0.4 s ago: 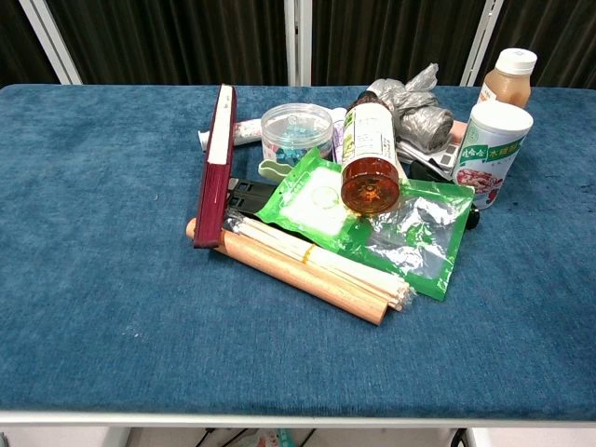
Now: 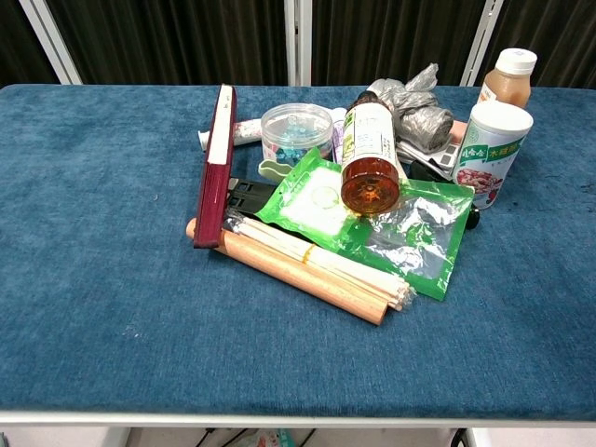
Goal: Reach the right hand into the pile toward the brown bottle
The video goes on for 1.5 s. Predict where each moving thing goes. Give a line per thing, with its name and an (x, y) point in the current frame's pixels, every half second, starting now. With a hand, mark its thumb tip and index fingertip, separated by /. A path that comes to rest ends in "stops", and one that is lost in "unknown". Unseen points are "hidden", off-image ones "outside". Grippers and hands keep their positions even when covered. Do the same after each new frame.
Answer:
brown bottle with white label: (369, 155) (369, 155) (365, 153) (352, 149)
right robot hand: outside (503, 176)/(417, 94) (406, 172)/(313, 124) (374, 165)/(318, 138)

